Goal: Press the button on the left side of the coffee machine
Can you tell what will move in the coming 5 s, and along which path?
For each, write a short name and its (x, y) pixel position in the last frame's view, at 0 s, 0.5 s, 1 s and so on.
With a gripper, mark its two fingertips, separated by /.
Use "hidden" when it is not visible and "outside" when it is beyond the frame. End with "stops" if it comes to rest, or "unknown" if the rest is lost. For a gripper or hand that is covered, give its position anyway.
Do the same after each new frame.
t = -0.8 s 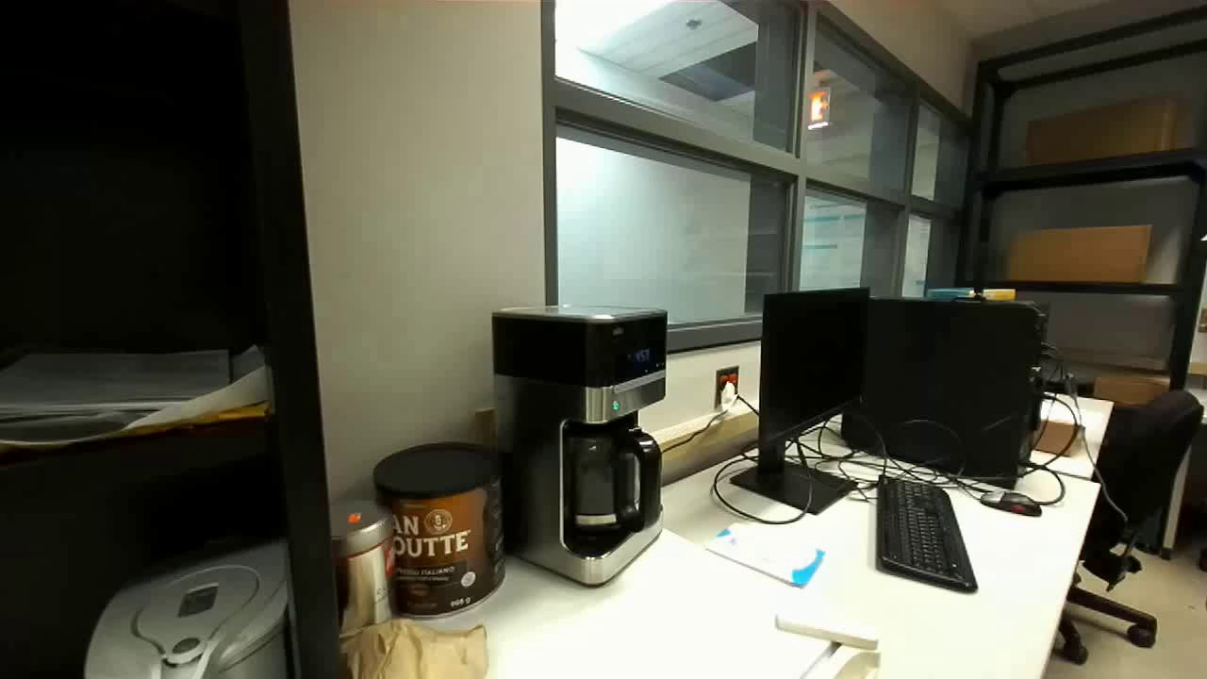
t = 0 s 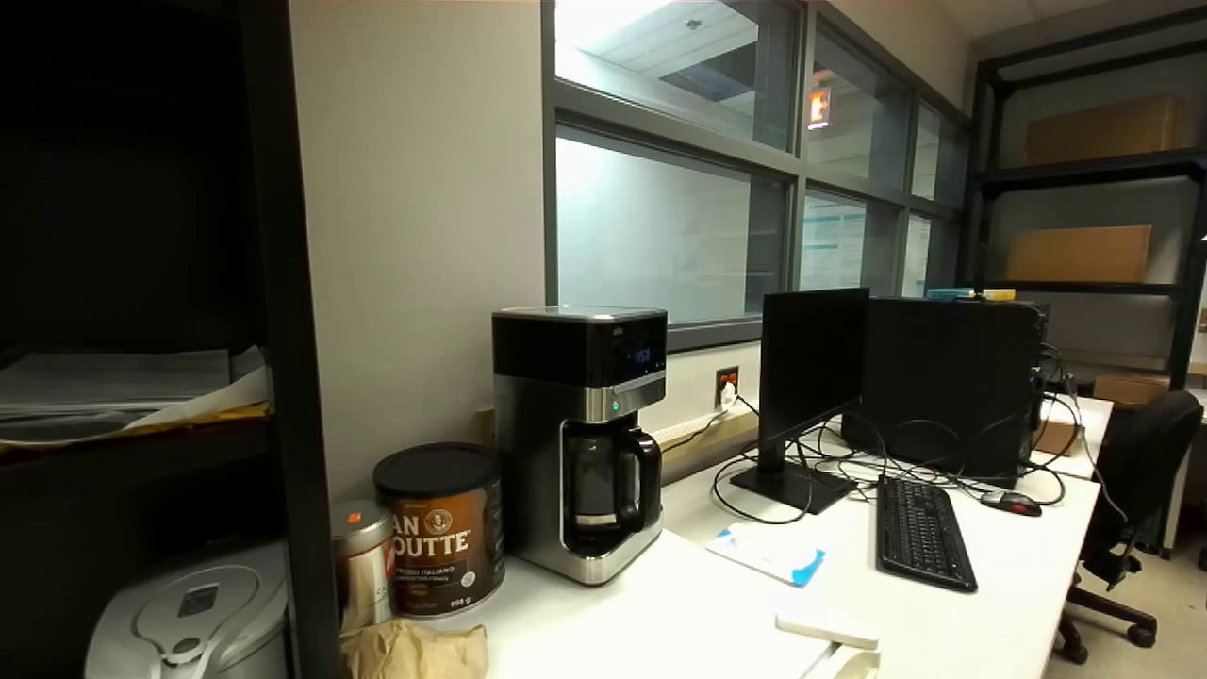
gripper: outside (1181, 391)/(1185, 447) (1017, 378)/(1015, 420) (895, 388)/(892, 399) (818, 374)/(817, 375) (760, 361)/(760, 361) (716, 396)/(716, 396) (688, 417)/(688, 418) (665, 413)/(665, 413) (654, 405)/(653, 406) (640, 411)/(640, 411)

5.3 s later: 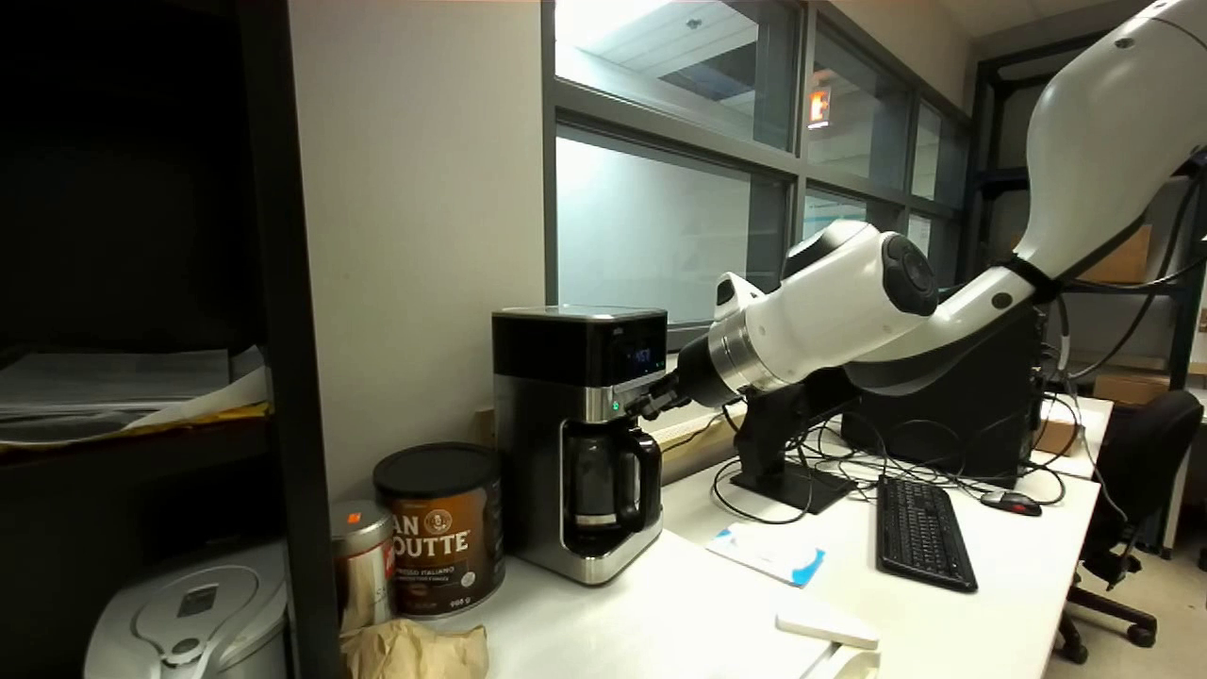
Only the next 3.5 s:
gripper: (630, 411)/(629, 411) (618, 413)/(618, 413) (616, 415)/(616, 416) (616, 415)/(616, 416) (619, 408)/(619, 408) (626, 411)/(626, 411) (665, 424)/(664, 424) (740, 403)/(740, 404)

